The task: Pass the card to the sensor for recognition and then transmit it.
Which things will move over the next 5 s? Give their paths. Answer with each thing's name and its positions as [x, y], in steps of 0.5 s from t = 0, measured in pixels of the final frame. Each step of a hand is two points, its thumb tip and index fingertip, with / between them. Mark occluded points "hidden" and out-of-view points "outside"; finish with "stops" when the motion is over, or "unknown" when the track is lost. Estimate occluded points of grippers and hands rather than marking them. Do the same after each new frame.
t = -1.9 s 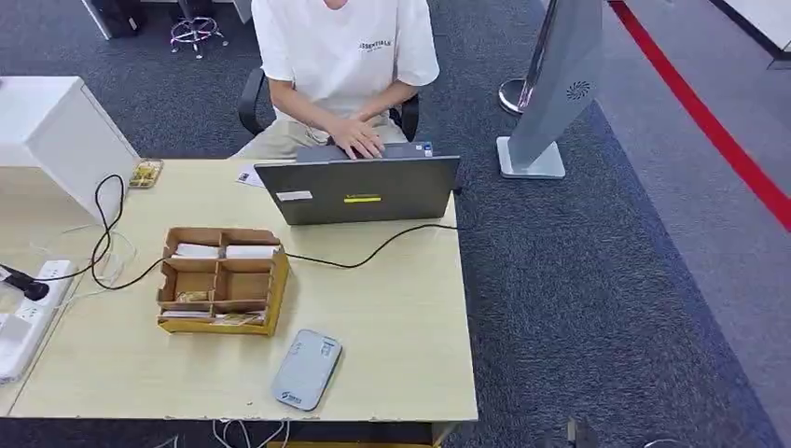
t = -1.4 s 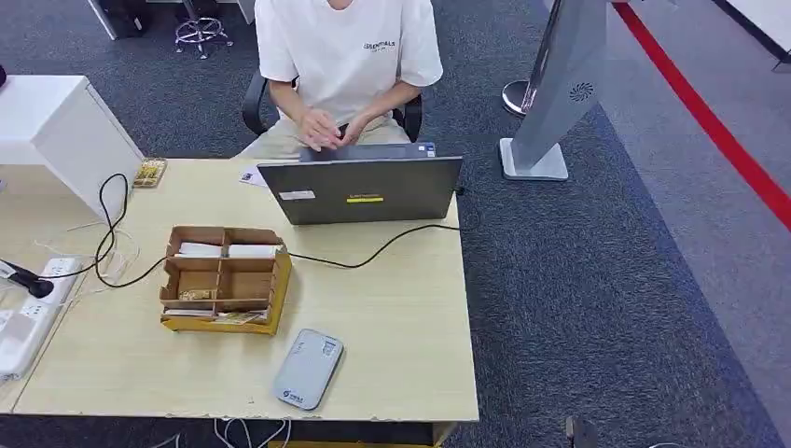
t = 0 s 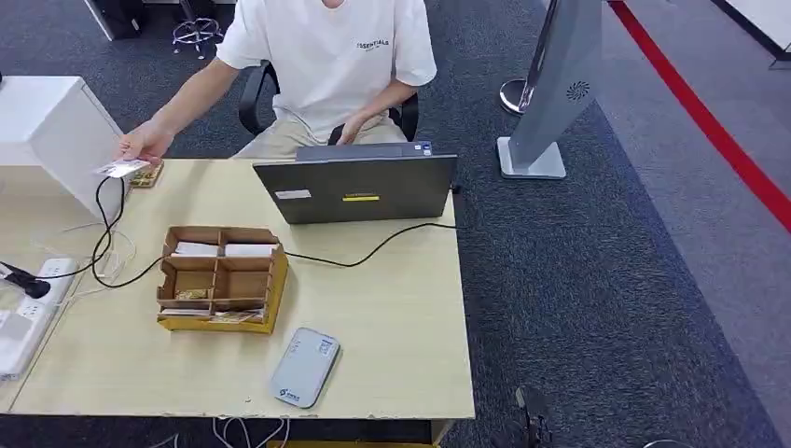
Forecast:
white ID card: [121, 167] [132, 175] [142, 183] [147, 192] [151, 200] [146, 207] [212, 234] [296, 270] [307, 301] [314, 329] [306, 343]
robot hand: outside outside [114, 225]/[106, 152] [125, 217]/[124, 169] [137, 208]/[141, 185] [143, 209]/[148, 194] [207, 237]/[213, 224] [286, 275]/[293, 266] [300, 306]/[308, 296] [310, 335]/[319, 322] [302, 346]/[312, 334]
human hand on the left: [129, 157]/[122, 165] [136, 164]/[129, 171] [143, 171]/[135, 177] [144, 179]/[136, 185] [144, 188]/[138, 193] [164, 187]/[164, 196] [204, 181]/[203, 190] [211, 189]/[206, 197] stops

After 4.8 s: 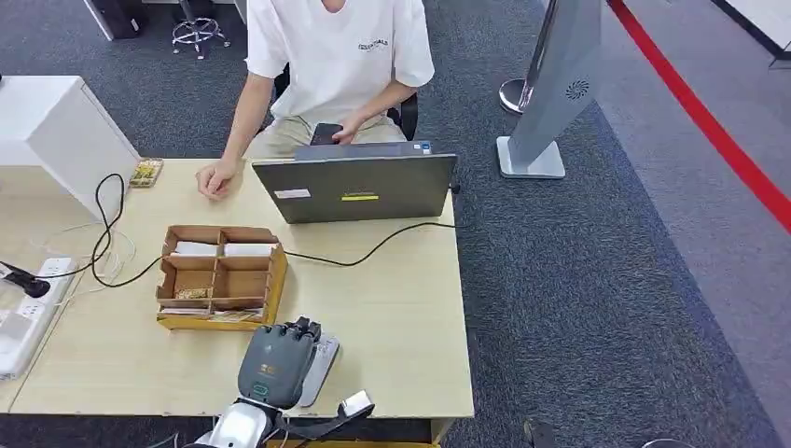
white ID card: [309, 340] [302, 347] [279, 335] [246, 288] [171, 194] [101, 156] [119, 149] [233, 187] [234, 185] [242, 183] [244, 181]
robot hand: [305, 344]/[315, 332] [298, 348]/[307, 337] [276, 338]/[283, 325] [238, 290]/[244, 278] [162, 200]/[167, 183] [90, 163]/[90, 145] [90, 177]/[80, 121] [167, 222]/[143, 130] [177, 258]/[147, 167] [197, 345]/[180, 264] [159, 373]/[132, 299]
human hand on the left: [211, 189]/[208, 197] [211, 189]/[208, 197] [211, 189]/[208, 197] [212, 189]/[209, 197] [211, 188]/[204, 202] [167, 172]/[105, 156] [148, 170]/[114, 156] [214, 183]/[221, 192] [222, 184]/[222, 191] [227, 182]/[229, 190] [229, 183]/[232, 190]

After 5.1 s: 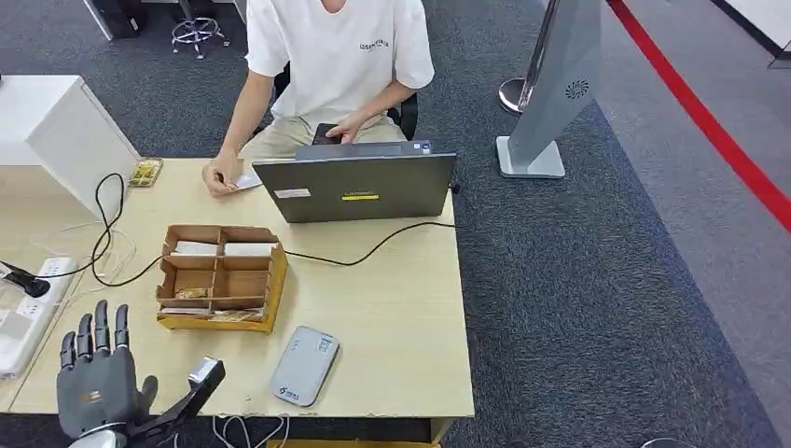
robot hand: [151, 379]/[122, 306] [139, 373]/[111, 305] [172, 359]/[154, 293] [194, 354]/[187, 291] [213, 350]/[214, 288] [209, 347]/[210, 284] [198, 332]/[199, 266] [209, 336]/[213, 271] [217, 338]/[222, 275] stops
human hand on the left: [230, 183]/[232, 191] [230, 184]/[232, 191] [231, 186]/[232, 193] [230, 186]/[232, 194] [228, 186]/[231, 194] [226, 187]/[229, 195] [225, 188]/[227, 197] [223, 189]/[223, 198] [222, 188]/[218, 197] stops

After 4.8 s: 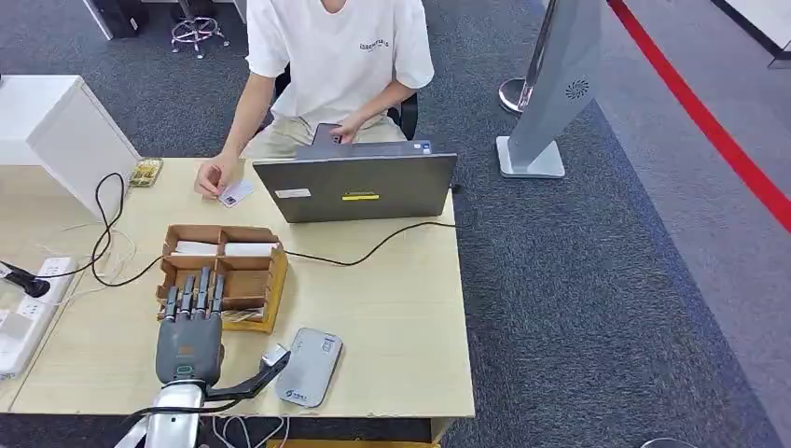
yellow patterned card: hidden hidden [181, 316] [175, 318] [173, 305] [180, 248] [187, 190] [195, 179] [205, 180] [217, 181] [240, 183]
robot hand: [216, 339]/[220, 276] [216, 337]/[220, 282] [212, 327]/[220, 309] [206, 326]/[214, 310] [196, 312]/[203, 296] [179, 254]/[185, 238] [163, 197]/[167, 179] [148, 198]/[143, 159] [133, 214]/[117, 148] [110, 241]/[84, 160] [55, 317]/[24, 258]
human hand on the left: [221, 188]/[216, 197] [221, 188]/[216, 197] [221, 188]/[216, 197] [217, 188]/[209, 196] [206, 181]/[195, 192] [202, 177]/[185, 184] [198, 173]/[176, 177] [203, 172]/[183, 178] [210, 171]/[194, 181] [224, 166]/[213, 178] [268, 141]/[266, 152]
human hand on the right: [331, 132]/[340, 144] [333, 133]/[340, 144] [336, 139]/[342, 144] [333, 135]/[343, 144] [335, 137]/[344, 144] [336, 138]/[344, 144] [336, 139]/[345, 145] [336, 138]/[344, 144] [335, 138]/[344, 144] [332, 137]/[340, 143] [320, 135]/[321, 143]

